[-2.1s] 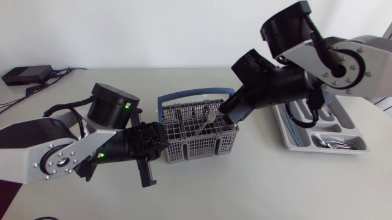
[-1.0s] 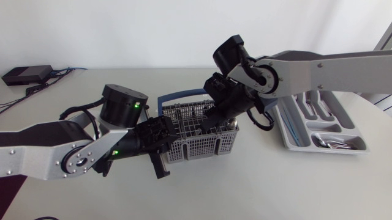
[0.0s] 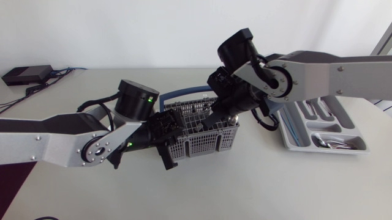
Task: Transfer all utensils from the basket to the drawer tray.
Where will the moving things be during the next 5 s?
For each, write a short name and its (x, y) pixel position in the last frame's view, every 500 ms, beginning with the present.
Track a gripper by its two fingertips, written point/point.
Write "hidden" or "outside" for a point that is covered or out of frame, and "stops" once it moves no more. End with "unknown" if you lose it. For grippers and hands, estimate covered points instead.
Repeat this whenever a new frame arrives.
white plastic spoon: (205, 122) (211, 119) (217, 109) (222, 97) (222, 119) (220, 128) (219, 129) (219, 122) (217, 104) (216, 90) (215, 86)
robot's left gripper: (178, 119)/(188, 145) (180, 119)/(190, 144) (181, 119)/(191, 144) (181, 116)/(192, 142) (200, 118)/(210, 151) (210, 127)/(220, 158) (211, 126)/(221, 156) (212, 125)/(223, 154) (204, 99)/(222, 121) (204, 92)/(226, 106) (206, 94)/(228, 106)
robot's right gripper: (216, 112)/(216, 112) (220, 111)/(220, 111) (222, 98)/(222, 98) (231, 83)/(231, 83) (232, 107)/(232, 107) (231, 118)/(231, 118) (231, 117)/(231, 117) (230, 115)/(234, 109) (224, 117)/(235, 106) (215, 93)/(225, 88) (210, 89)/(218, 85)

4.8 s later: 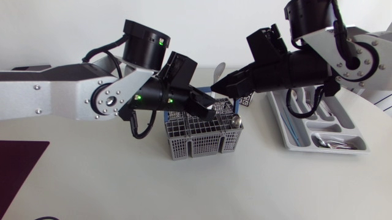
white plastic spoon: (216, 86) (214, 85) (223, 84) (259, 102) (301, 123) (343, 145) stops
robot's left gripper: (206, 94)/(228, 107) (206, 93)/(229, 106) (207, 93)/(229, 106) (212, 85)/(235, 105) (216, 100)/(232, 125) (224, 101)/(233, 132) (226, 104)/(231, 136) (225, 106)/(230, 137) (220, 112)/(225, 143) (214, 114)/(219, 144) (213, 114)/(219, 144)
robot's right gripper: (210, 90)/(220, 85) (210, 88)/(214, 86) (214, 85)/(214, 85) (276, 96)/(277, 96) (335, 135)/(335, 135) (341, 145)/(341, 145) (340, 150)/(343, 137) (276, 124)/(284, 110) (238, 118)/(248, 110) (235, 112)/(242, 107) (235, 110)/(242, 105)

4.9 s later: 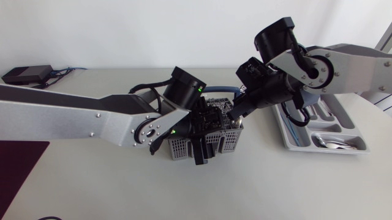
long metal spoon: (232, 129) (232, 129) (231, 129) (232, 127) (238, 118) (250, 115) (251, 118) (247, 118) (246, 118) (247, 115) (244, 95)
robot's left gripper: (213, 114)/(219, 144) (212, 115)/(217, 145) (211, 117)/(216, 147) (211, 117)/(216, 147) (213, 118)/(217, 148) (212, 116)/(218, 147) (229, 105)/(241, 137) (238, 122)/(249, 151) (235, 119)/(246, 147) (236, 120)/(248, 148) (232, 98)/(253, 118)
robot's right gripper: (236, 108)/(243, 103) (236, 115)/(243, 110) (241, 120)/(245, 117) (240, 117)/(240, 117) (245, 107)/(245, 107) (261, 99)/(261, 99) (267, 105)/(267, 105) (261, 104)/(261, 104) (261, 103)/(261, 103) (261, 102)/(262, 100) (254, 96)/(264, 88)

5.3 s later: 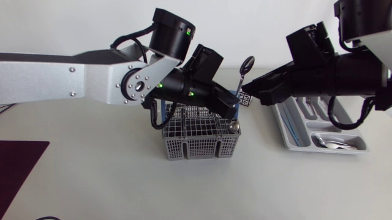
long metal spoon: (242, 81) (239, 82) (238, 82) (255, 86) (305, 117) (330, 131) (342, 140) (337, 144) stops
robot's left gripper: (229, 93)/(253, 109) (228, 93)/(252, 108) (227, 91)/(252, 105) (228, 79)/(254, 95) (228, 78)/(252, 103) (222, 88)/(242, 114) (219, 98)/(236, 125) (210, 109)/(224, 138) (198, 121)/(209, 152) (189, 122)/(200, 153) (188, 124)/(198, 154)
robot's right gripper: (241, 90)/(252, 85) (232, 87)/(240, 83) (231, 86)/(232, 86) (245, 86)/(246, 86) (299, 118)/(299, 118) (331, 138)/(332, 137) (336, 145)/(336, 137) (315, 130)/(321, 117) (259, 124)/(267, 118) (234, 125)/(241, 122) (230, 126)/(231, 125)

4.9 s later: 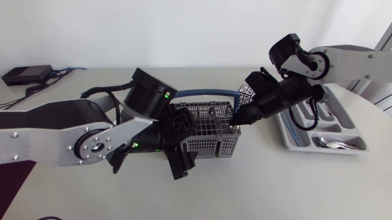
gray cutlery basket with blue handle: (201, 126) (201, 126) (200, 126) (200, 126) (200, 126) (200, 126) (200, 126) (200, 126) (198, 124) (193, 119) (192, 118)
small metal spoon: (230, 133) (229, 134) (234, 124) (272, 108) (333, 128) (338, 142) stops
robot's left gripper: (188, 124)/(198, 154) (189, 124)/(199, 155) (190, 124)/(200, 156) (190, 125)/(200, 157) (192, 127)/(201, 159) (192, 127)/(202, 159) (174, 118)/(186, 148) (152, 112)/(167, 137) (151, 108)/(166, 131) (146, 103)/(162, 126) (147, 100)/(162, 122)
robot's right gripper: (230, 126)/(232, 125) (229, 127)/(230, 127) (235, 114)/(235, 114) (281, 94)/(281, 94) (334, 127)/(334, 127) (337, 141)/(337, 141) (322, 134)/(332, 138) (274, 122)/(287, 120) (239, 134)/(251, 129) (231, 127)/(242, 123) (230, 127)/(242, 122)

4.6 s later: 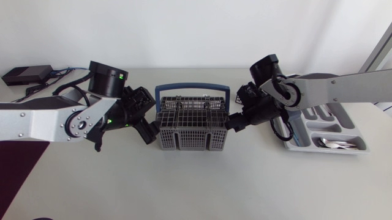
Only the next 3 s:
robot's left gripper: (146, 102)/(161, 124) (147, 100)/(162, 122) (144, 101)/(159, 125) (129, 94)/(149, 117) (84, 85)/(115, 98) (56, 91)/(92, 96) (54, 114)/(89, 117)
robot's right gripper: (230, 127)/(241, 122) (230, 127)/(242, 122) (232, 126)/(245, 121) (241, 121)/(258, 114) (277, 112)/(307, 103) (313, 113)/(350, 107) (316, 123)/(356, 119)

